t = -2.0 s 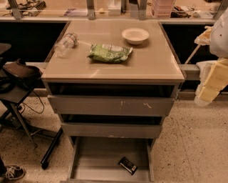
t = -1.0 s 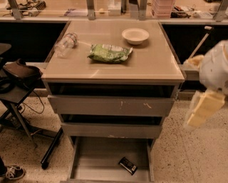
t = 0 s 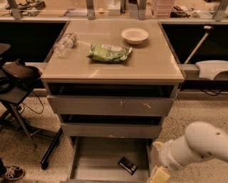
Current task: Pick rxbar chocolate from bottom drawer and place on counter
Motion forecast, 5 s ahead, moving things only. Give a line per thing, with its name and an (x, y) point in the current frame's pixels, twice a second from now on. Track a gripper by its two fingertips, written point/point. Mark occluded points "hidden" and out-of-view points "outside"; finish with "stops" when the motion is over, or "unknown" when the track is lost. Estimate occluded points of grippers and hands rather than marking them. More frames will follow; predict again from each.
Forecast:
robot gripper: (150, 182)/(154, 144) (146, 182)/(151, 157) (144, 182)/(150, 160) (140, 179)/(148, 155) (136, 175)/(147, 151) (132, 172)/(145, 148) (128, 171)/(141, 149) (124, 171)/(139, 151) (122, 173)/(137, 154) (119, 173)/(134, 157) (117, 175)/(133, 160)

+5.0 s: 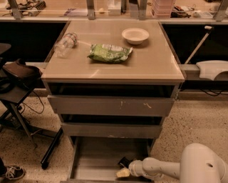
black rxbar chocolate bar: (128, 166) (128, 166) (128, 166) (128, 166) (127, 168) (127, 165) (131, 148) (132, 147) (133, 147) (134, 147) (138, 149)
robot gripper: (117, 175)/(133, 160) (118, 174)/(132, 161) (120, 170)/(130, 163) (124, 167)/(128, 164) (124, 168)/(127, 166) (124, 163)/(127, 161) (130, 145)/(133, 143) (132, 143)/(134, 141) (133, 142)/(135, 140) (134, 143)/(136, 141) (137, 146)/(139, 144)

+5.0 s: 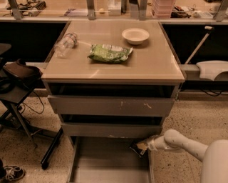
black rxbar chocolate bar: (138, 149) (138, 149) (143, 151) (152, 154) (162, 165) (164, 171) (164, 168) (165, 166) (166, 164) (165, 158) (163, 140)
robot gripper: (137, 146)/(139, 144) (137, 146)/(139, 144) (141, 147)/(144, 145) (151, 151)/(153, 148) (162, 164)/(165, 162) (165, 169)/(168, 167) (165, 167)/(168, 165) (167, 165)/(169, 163) (168, 164)/(171, 162) (167, 158)/(170, 155) (165, 139)/(168, 137)

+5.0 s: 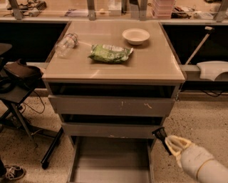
black rxbar chocolate bar: (163, 140) (154, 99) (142, 71) (147, 61) (158, 32) (167, 11) (159, 19) (144, 31) (145, 44) (145, 46) (144, 48)
robot gripper: (165, 139)/(168, 137) (156, 97)/(159, 94) (143, 68)/(146, 64) (148, 58)/(151, 54) (159, 28)/(162, 24) (168, 6)/(171, 3) (159, 14)/(161, 11) (143, 26)/(145, 23) (143, 39)/(146, 35) (143, 41)/(145, 37) (142, 43)/(145, 39)

